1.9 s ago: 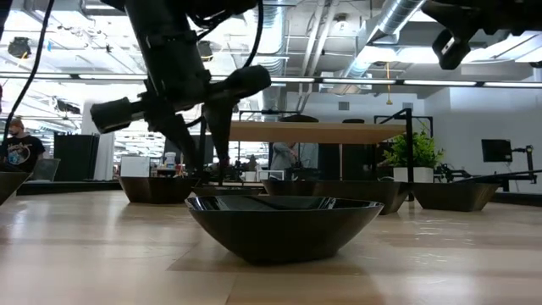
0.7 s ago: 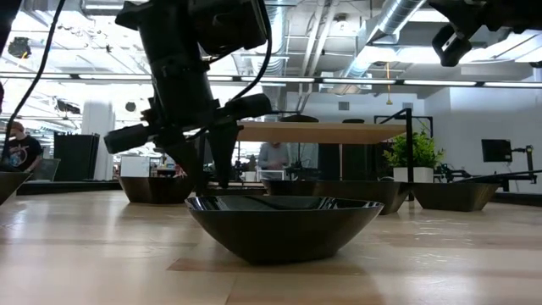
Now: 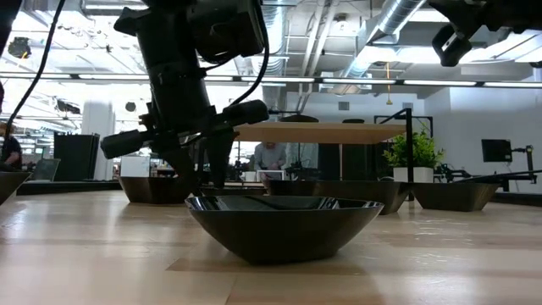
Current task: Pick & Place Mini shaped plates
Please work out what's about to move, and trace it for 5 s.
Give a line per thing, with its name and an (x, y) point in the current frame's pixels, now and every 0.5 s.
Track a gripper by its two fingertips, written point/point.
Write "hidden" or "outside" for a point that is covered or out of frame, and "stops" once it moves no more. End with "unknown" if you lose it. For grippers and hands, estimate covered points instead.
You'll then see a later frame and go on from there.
black rounded mini plate: (229, 197) (229, 197) (230, 197) (232, 197) (236, 186) (254, 98) (271, 55) (299, 56) (305, 70) (301, 87) (297, 101)
robot's left gripper: (199, 200)/(217, 194) (201, 201)/(218, 195) (203, 200)/(214, 196) (207, 199)/(210, 198) (207, 188)/(208, 187) (216, 99)/(217, 99) (268, 55)/(268, 55) (285, 59)/(285, 59) (298, 75)/(298, 75) (288, 91)/(288, 90) (286, 105)/(286, 105)

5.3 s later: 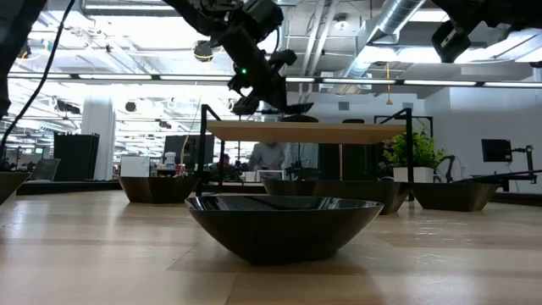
black rounded mini plate: (296, 108) (297, 111) (298, 113) (298, 113) (299, 115) (299, 115) (301, 114) (299, 116) stops
robot's left gripper: (284, 111)/(285, 111) (286, 115)/(286, 115) (287, 115)/(287, 115) (288, 114)/(288, 114) (287, 115)/(289, 112) (287, 116)/(290, 110) (289, 113)/(293, 107) (285, 113)/(288, 108) (282, 109)/(286, 104) (279, 103)/(284, 98) (275, 21)/(281, 13)

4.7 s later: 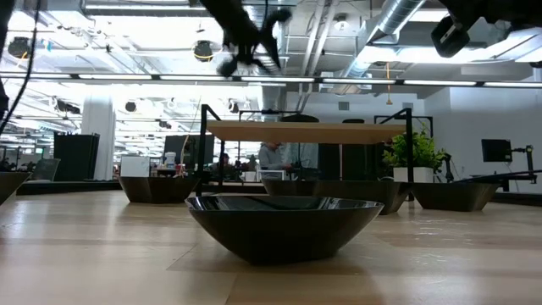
black rounded mini plate: (285, 228) (285, 228) (285, 228) (285, 228) (285, 228) (285, 228) (285, 228) (285, 228) (285, 228) (280, 228) (271, 229)
robot's left gripper: (276, 78)/(281, 72) (259, 17)/(265, 10) (225, 25)/(230, 16) (180, 19)/(180, 9) (161, 15)/(157, 3) (139, 17)/(131, 3) stops
robot's right gripper: outside outside outside outside outside (386, 8)/(397, 32) (419, 46)/(426, 57) (347, 104)/(355, 113) (348, 121)/(364, 138) (345, 155)/(367, 174) (327, 178)/(349, 196)

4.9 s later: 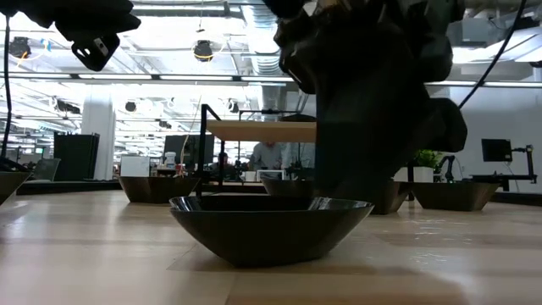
black rounded mini plate: (271, 229) (271, 229) (272, 228) (274, 227) (284, 223) (287, 220) (293, 88) (306, 18) (308, 55) (297, 91) (296, 109)
robot's left gripper: (138, 21)/(131, 8) (138, 22)/(131, 9) (138, 22)/(131, 8) (138, 22)/(131, 9) (138, 22)/(131, 9) (138, 22)/(131, 9) (138, 22)/(131, 9) (142, 11)/outside (194, 17)/(187, 6) (177, 10)/outside (177, 8)/outside
robot's right gripper: (326, 177)/(349, 195) (333, 181)/(355, 198) (326, 184)/(350, 202) (332, 205)/(355, 222) (340, 211)/(351, 219) (336, 194)/(337, 195) (308, 46)/(309, 47) (324, 14)/(324, 14) (318, 61)/(318, 61) (311, 97)/(311, 97) (310, 110)/(310, 110)

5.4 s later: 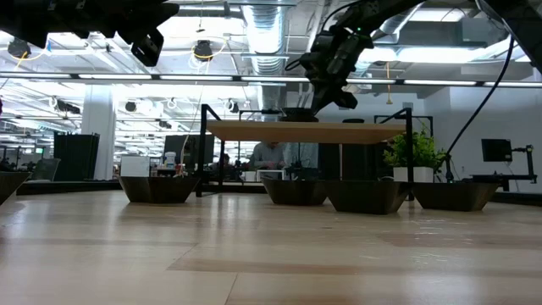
black hexagonal mini plate: (454, 196) (454, 196) (454, 196) (454, 196) (454, 196) (454, 196) (454, 196) (454, 196) (454, 196) (454, 196) (438, 182)
robot's right gripper: (312, 113)/(312, 113) (309, 112)/(310, 113) (309, 112)/(312, 115) (315, 111)/(321, 117) (331, 74)/(334, 80) (407, 71)/(411, 78) (473, 141)/(480, 145) (464, 175)/(470, 178) (463, 192)/(469, 195) (462, 193)/(465, 194) (461, 181)/(461, 181)

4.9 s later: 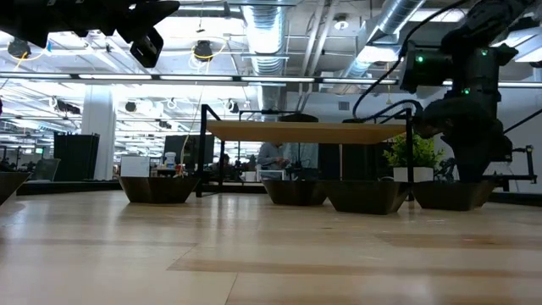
black hexagonal mini plate: (452, 195) (381, 130) (310, 65) (263, 46) (252, 96) (252, 102) (251, 106) (250, 109) (249, 113) stops
robot's left gripper: (177, 4)/outside (177, 4)/outside (177, 4)/outside (177, 2)/outside (178, 2)/outside (178, 2)/outside outside outside stops
robot's right gripper: (462, 190)/(462, 190) (434, 103)/(434, 103) (329, 17)/(329, 17) (267, 57)/(267, 57) (266, 100)/(266, 100) (266, 107)/(266, 107) (261, 104)/(261, 104) (261, 113)/(261, 113) (261, 113)/(262, 114) (262, 96)/(262, 98) (261, 112)/(261, 112)

